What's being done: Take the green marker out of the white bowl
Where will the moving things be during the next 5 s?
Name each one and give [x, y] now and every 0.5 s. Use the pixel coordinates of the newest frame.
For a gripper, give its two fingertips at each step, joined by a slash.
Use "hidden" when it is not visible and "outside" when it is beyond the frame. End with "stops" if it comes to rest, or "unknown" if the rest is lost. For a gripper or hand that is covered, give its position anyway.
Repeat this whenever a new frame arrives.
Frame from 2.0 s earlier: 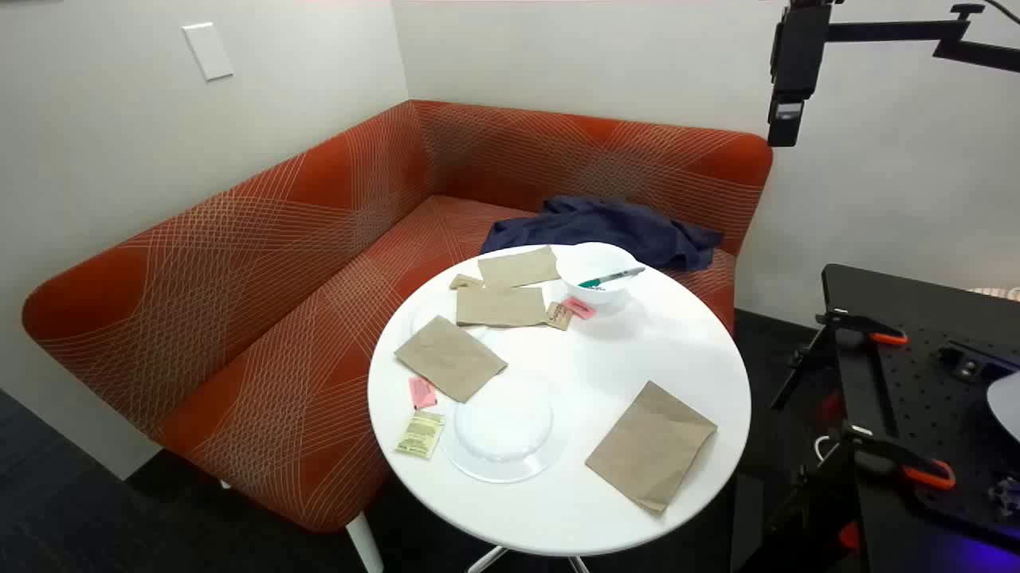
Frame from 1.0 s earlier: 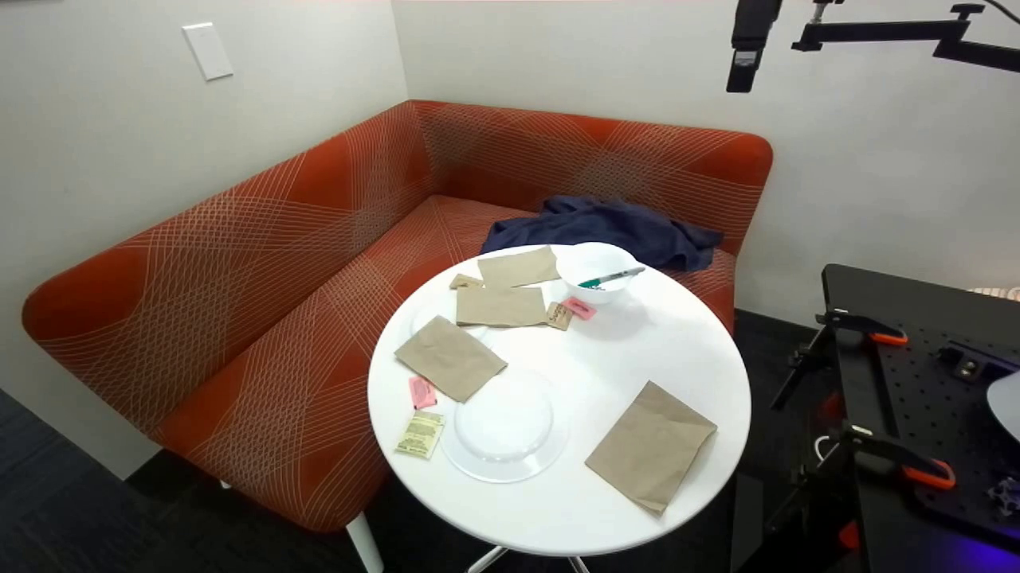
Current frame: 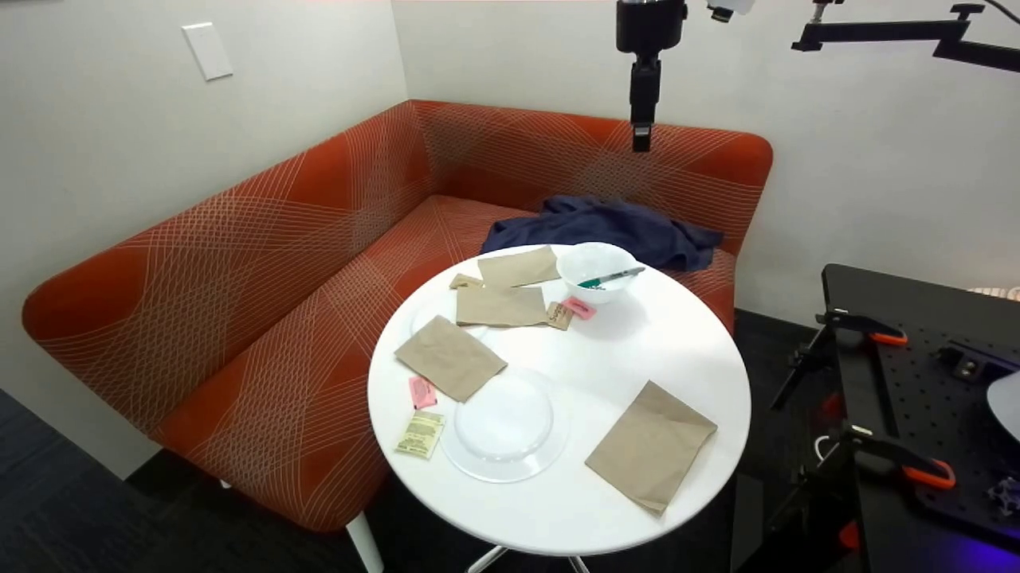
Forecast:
gripper: [641, 126]/[640, 151] [644, 159]/[639, 185] [648, 163]/[641, 190] [634, 179]/[628, 207] [615, 206]/[608, 233] [609, 229]/[599, 256] [612, 235]/[599, 261] [616, 241]/[605, 262] [616, 252]/[606, 271] [612, 260]/[602, 279] [607, 267]/[599, 286]

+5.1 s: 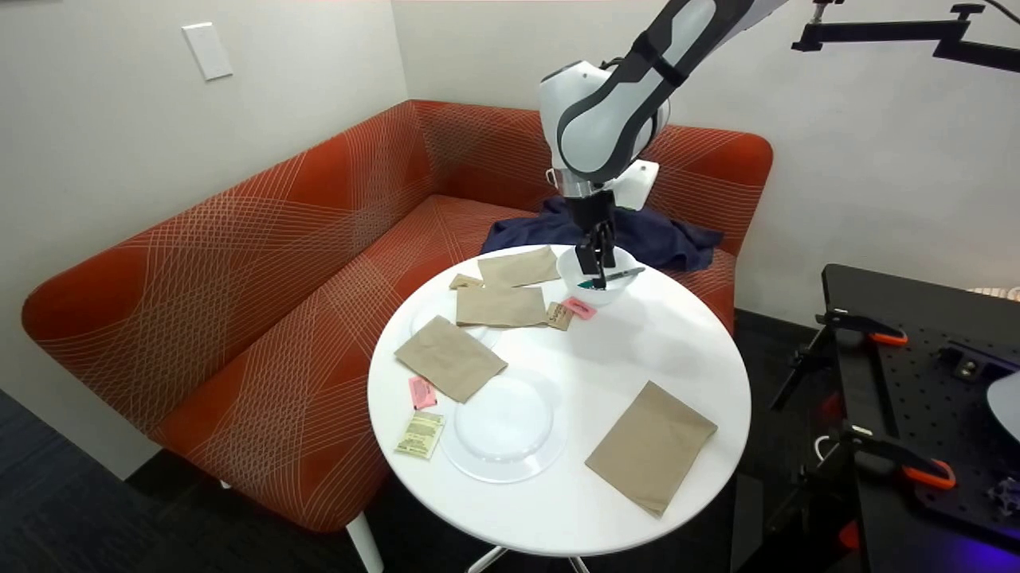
green marker: [612, 277] [612, 277] [611, 277] [608, 275] [614, 252] [620, 239] [618, 246] [608, 267] [598, 288] [593, 308] [583, 326]
gripper: [608, 267]/[600, 286] [619, 267]/[612, 286] [616, 275]/[613, 283] [612, 274]/[610, 278] [614, 250]/[613, 254] [631, 228]/[631, 232] [615, 244]/[617, 249] [602, 265]/[604, 270] [604, 285]/[606, 290] [599, 303]/[601, 308] [586, 314]/[591, 325]

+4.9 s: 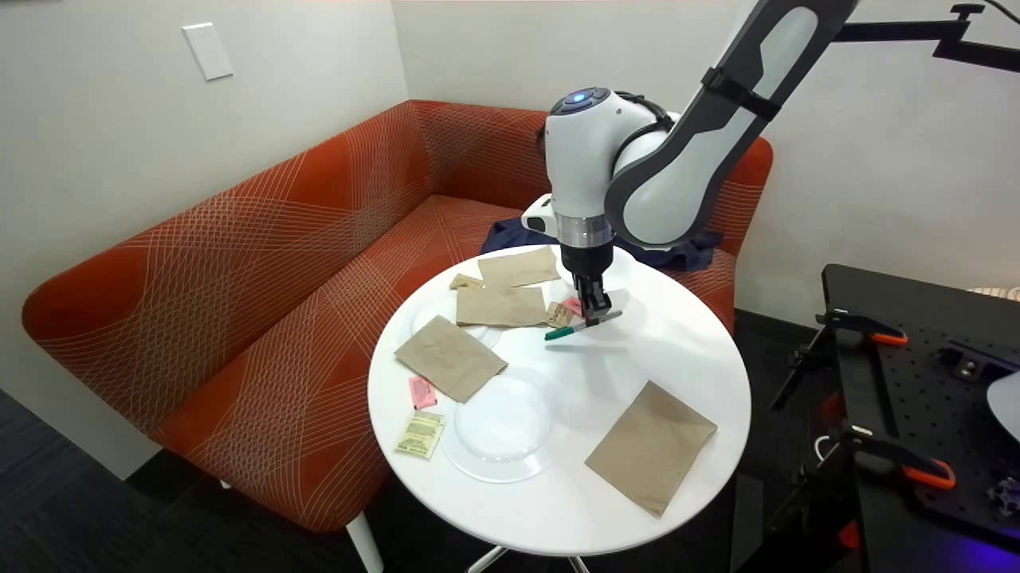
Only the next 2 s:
gripper: [587, 315]/[591, 323] [576, 301]/[590, 329] [569, 293]/[579, 311] [568, 243]/[592, 281] [591, 227]/[617, 267]

